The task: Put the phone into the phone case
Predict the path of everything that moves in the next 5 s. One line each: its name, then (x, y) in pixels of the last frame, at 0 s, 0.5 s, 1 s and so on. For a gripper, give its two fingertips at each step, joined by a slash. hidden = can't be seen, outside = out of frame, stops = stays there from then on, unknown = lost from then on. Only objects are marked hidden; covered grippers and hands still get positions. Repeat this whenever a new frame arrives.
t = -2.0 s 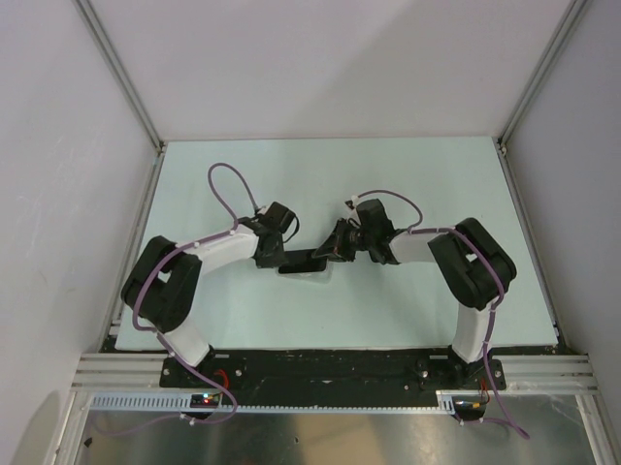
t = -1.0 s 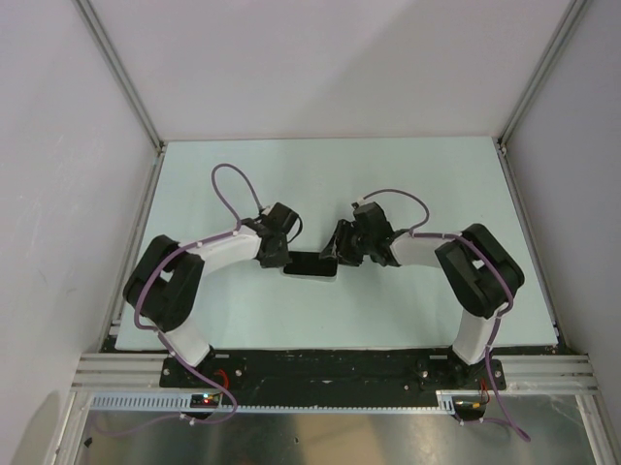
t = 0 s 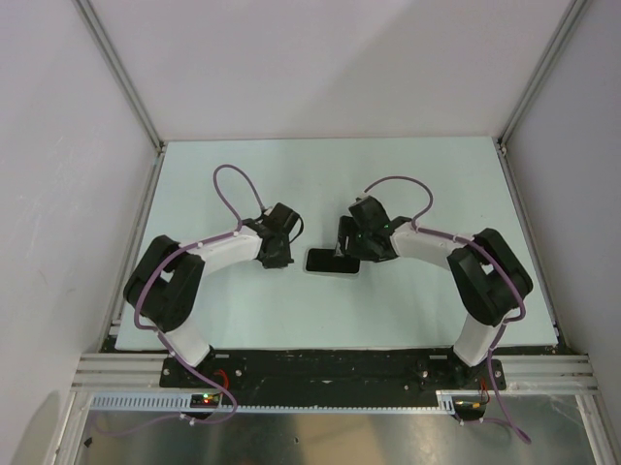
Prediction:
robot's left gripper: (283, 266)/(283, 266) (285, 265)/(285, 265) (297, 255)/(297, 255) (303, 258)/(303, 258) (305, 264)/(305, 264) (305, 264)/(305, 264) (305, 264)/(305, 264) (305, 264)/(305, 264) (305, 264)/(305, 264) (300, 269)/(300, 269) (296, 277)/(296, 277)
robot's right gripper: (336, 253)/(359, 256) (345, 245)/(367, 250) (360, 265)/(372, 268) (358, 266)/(363, 267) (359, 267)/(361, 267) (358, 268)/(360, 268) (357, 270)/(360, 270) (357, 271)/(359, 271) (355, 269)/(360, 269) (353, 270)/(361, 271) (348, 249)/(356, 250)

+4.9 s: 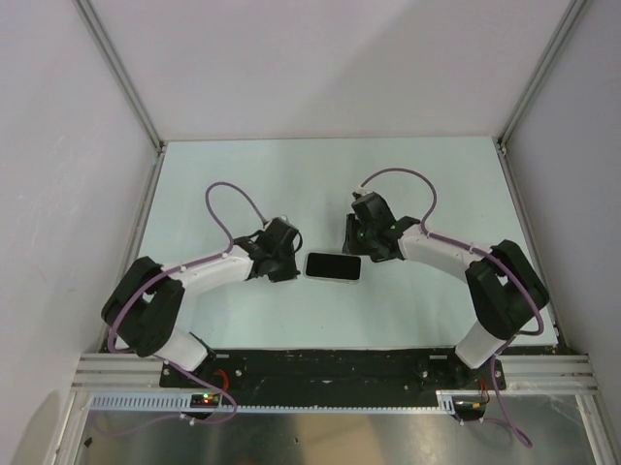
robot's left gripper: (295, 276)/(295, 276) (301, 264)/(301, 264) (302, 262)/(302, 262) (303, 262)/(303, 262) (303, 262)/(303, 262) (303, 270)/(303, 270) (303, 271)/(303, 271) (302, 271)/(302, 271) (301, 273)/(301, 273) (297, 281)/(297, 281) (316, 290)/(316, 290)
robot's right gripper: (345, 249)/(351, 249) (359, 270)/(366, 270) (353, 274)/(359, 275) (355, 272)/(361, 272) (356, 274)/(362, 274) (358, 275)/(360, 275) (358, 276)/(359, 276) (357, 278)/(358, 278) (352, 278)/(354, 278) (335, 246)/(341, 246) (339, 253)/(343, 252)

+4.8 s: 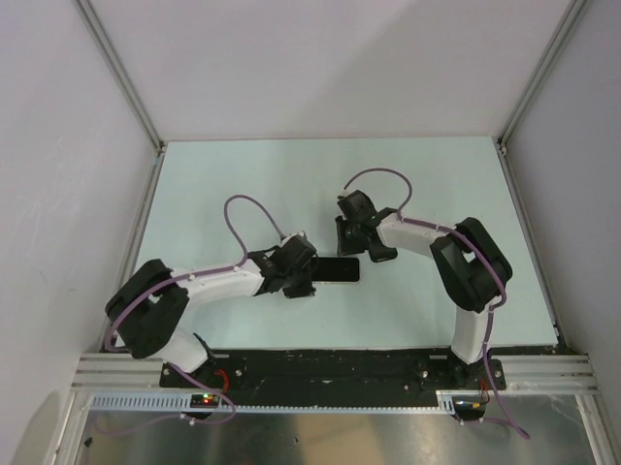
robot's left gripper: (312, 293)/(312, 293) (307, 279)/(307, 279) (308, 260)/(308, 260) (300, 282)/(300, 282) (305, 289)/(305, 289) (309, 292)/(309, 292) (309, 292)/(309, 292) (308, 292)/(308, 292) (305, 282)/(305, 282) (303, 290)/(303, 290) (313, 309)/(313, 309)
robot's right gripper: (339, 253)/(344, 252) (343, 261)/(346, 261) (342, 288)/(345, 288) (339, 286)/(345, 286) (337, 294)/(341, 294) (337, 295)/(338, 295) (337, 297)/(337, 297) (338, 298)/(338, 298) (336, 299)/(338, 298) (321, 278)/(335, 276) (322, 235)/(334, 235)

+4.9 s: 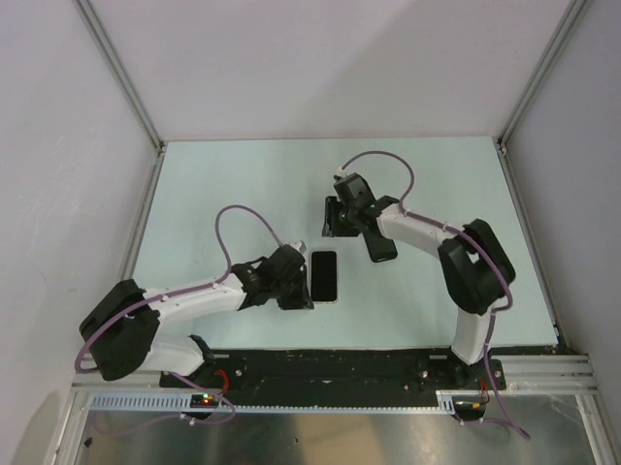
black phone: (324, 276) (324, 276) (326, 278) (329, 286) (331, 294) (333, 290) (334, 278) (334, 273) stops
clear phone case: (324, 277) (324, 277) (326, 279) (329, 287) (331, 295) (333, 291) (334, 279) (334, 274) stops
robot's left gripper: (312, 306)/(312, 306) (313, 312)/(313, 312) (304, 293)/(304, 293) (300, 288)/(300, 288) (309, 327)/(309, 327) (322, 324)/(322, 324) (316, 302)/(316, 302) (306, 284)/(306, 284) (302, 279)/(302, 279) stops
robot's right gripper: (323, 233)/(335, 233) (318, 242)/(328, 242) (332, 253)/(342, 252) (344, 267)/(354, 267) (344, 266)/(354, 267) (344, 266)/(355, 266) (350, 255)/(360, 256) (352, 261)/(362, 261) (357, 264)/(361, 265) (359, 266)/(363, 266) (361, 267)/(361, 267)

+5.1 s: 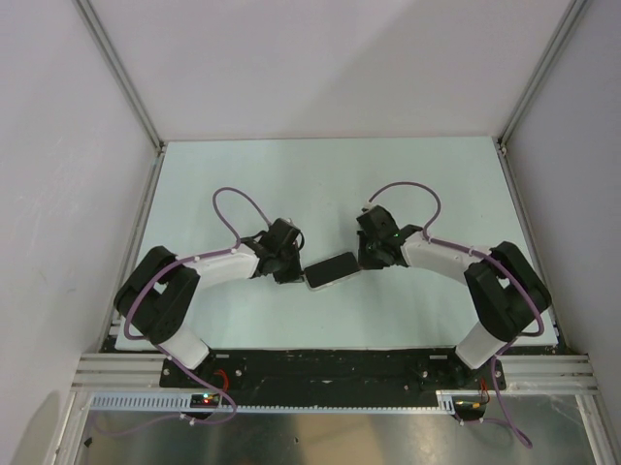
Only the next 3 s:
black phone: (333, 270) (329, 270) (329, 270) (329, 270) (324, 261) (319, 251) (318, 241)
clear phone case: (333, 271) (329, 270) (329, 270) (329, 270) (324, 261) (319, 252) (318, 242)
robot's left gripper: (302, 278)/(302, 278) (300, 278)/(300, 278) (296, 256)/(300, 255) (308, 239)/(317, 239) (307, 252)/(312, 252) (306, 242)/(310, 242) (302, 236)/(305, 235)
robot's right gripper: (361, 267)/(361, 267) (357, 268)/(357, 268) (339, 261)/(341, 261) (358, 266)/(365, 266) (350, 281)/(354, 282) (336, 254)/(339, 255) (334, 236)/(338, 237)

